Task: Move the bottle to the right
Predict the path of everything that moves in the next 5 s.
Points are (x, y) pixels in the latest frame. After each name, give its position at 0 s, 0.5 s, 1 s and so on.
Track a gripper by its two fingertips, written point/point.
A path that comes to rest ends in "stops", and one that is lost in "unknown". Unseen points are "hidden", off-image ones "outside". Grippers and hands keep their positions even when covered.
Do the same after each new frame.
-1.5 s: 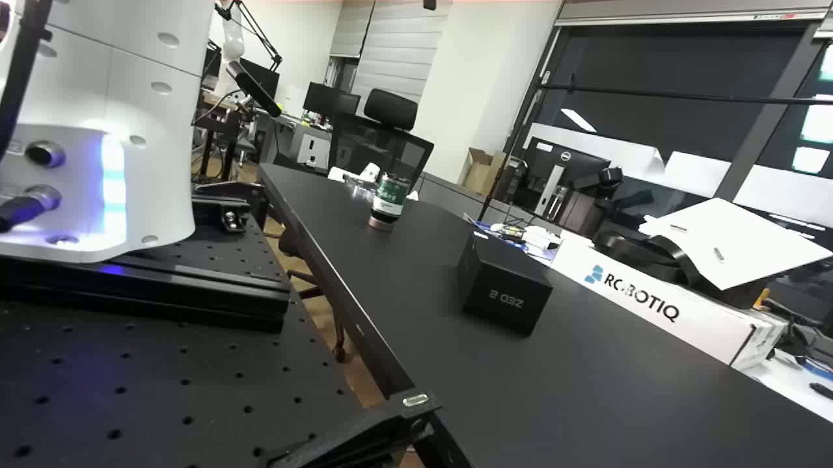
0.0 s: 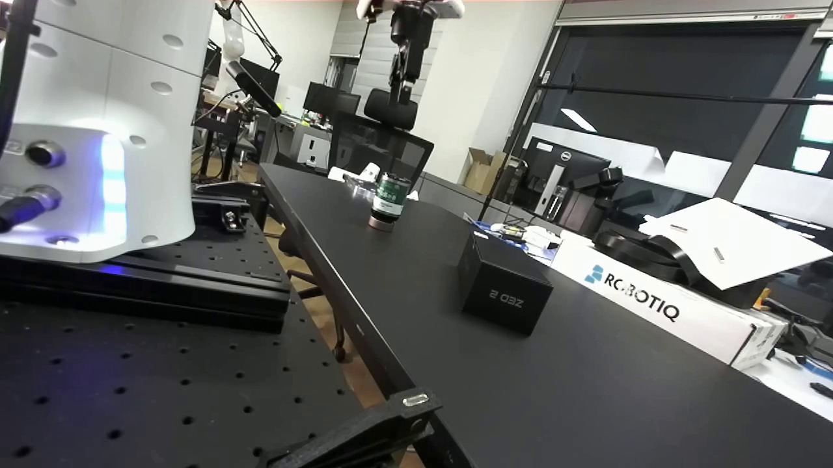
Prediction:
green-labelled bottle: (388, 202) (388, 202) (388, 202) (388, 202) (391, 200) (411, 170) (444, 147) (505, 177) (566, 208) (597, 228) (621, 242)
gripper: (404, 104)/(394, 106) (397, 151)/(389, 146) (404, 176)/(395, 172) (397, 187)/(388, 183) (394, 191)/(387, 187) (412, 165)/(404, 163) (446, 139)/(437, 140) (502, 166)/(489, 169) (573, 189)/(553, 196) (614, 216)/(591, 222) (609, 214)/(586, 221)

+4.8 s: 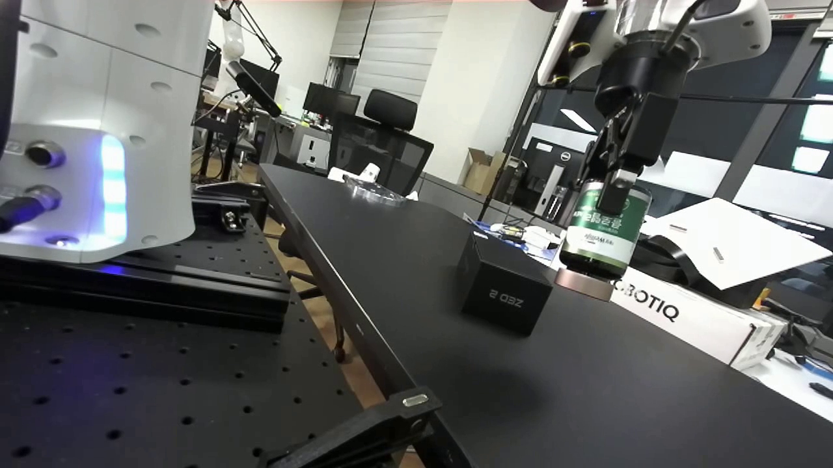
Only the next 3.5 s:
green-labelled bottle: (604, 237) (645, 250) (692, 295) (747, 385) (767, 429) (769, 441) stops
gripper: (609, 214)/(586, 221) (617, 219)/(597, 222) (723, 269)/(697, 264) (764, 371)/(742, 352) (755, 422)/(738, 396) (763, 427)/(744, 398) outside outside

